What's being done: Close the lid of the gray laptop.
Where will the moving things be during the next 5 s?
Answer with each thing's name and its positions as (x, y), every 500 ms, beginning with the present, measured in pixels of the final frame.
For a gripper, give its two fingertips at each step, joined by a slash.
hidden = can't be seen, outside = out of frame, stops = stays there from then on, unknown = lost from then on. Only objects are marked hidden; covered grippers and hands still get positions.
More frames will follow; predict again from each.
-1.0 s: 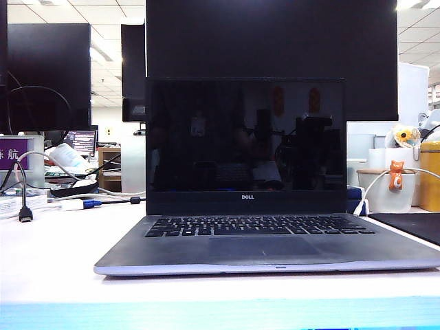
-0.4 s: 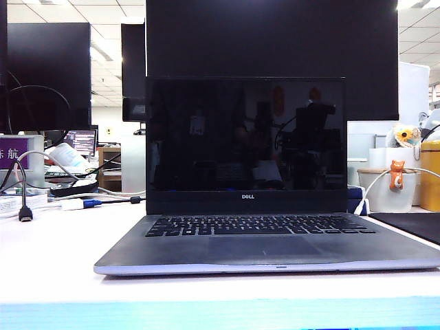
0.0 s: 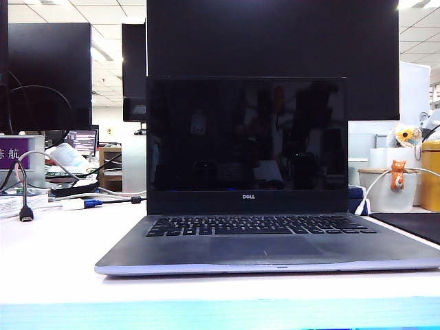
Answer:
gray Dell laptop: (256, 184) (256, 184) (256, 184) (256, 184) (256, 182) (259, 179) (269, 225) (265, 243) stops
robot's left gripper: outside outside outside (191, 78)/(191, 78) (183, 90)/(183, 90) (177, 124)/(177, 124) (172, 181)/(172, 181) (196, 174)/(196, 174) (72, 17)/(72, 17) outside outside

